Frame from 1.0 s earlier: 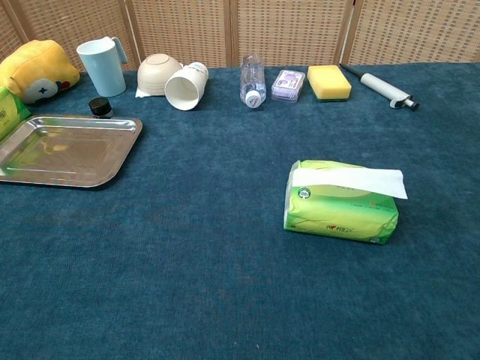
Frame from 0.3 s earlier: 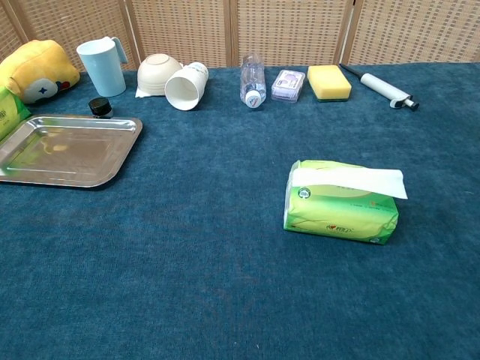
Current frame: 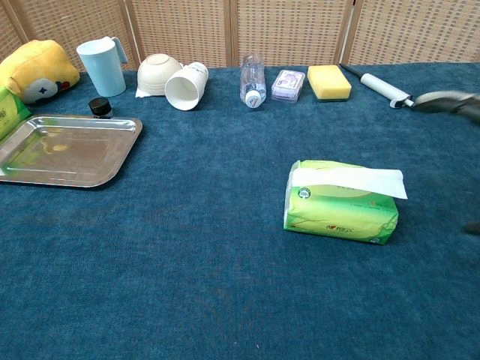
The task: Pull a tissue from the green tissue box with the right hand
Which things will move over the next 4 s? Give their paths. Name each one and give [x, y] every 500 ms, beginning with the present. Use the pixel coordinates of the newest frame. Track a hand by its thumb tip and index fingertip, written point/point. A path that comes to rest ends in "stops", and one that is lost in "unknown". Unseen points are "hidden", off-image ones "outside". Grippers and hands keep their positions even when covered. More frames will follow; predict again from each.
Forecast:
white tissue: [350, 180] [350, 180] [347, 178] [339, 150] [299, 109] [234, 131] [201, 202] [203, 227] [203, 227]
right robot hand: [463, 228]/[414, 107] [341, 215]/[303, 119] [331, 191]/[322, 174] [309, 138]/[310, 127] [265, 77]/[263, 61] [194, 107]/[190, 90] [157, 178]/[157, 166] [184, 181]/[139, 74] [281, 132]/[233, 0]

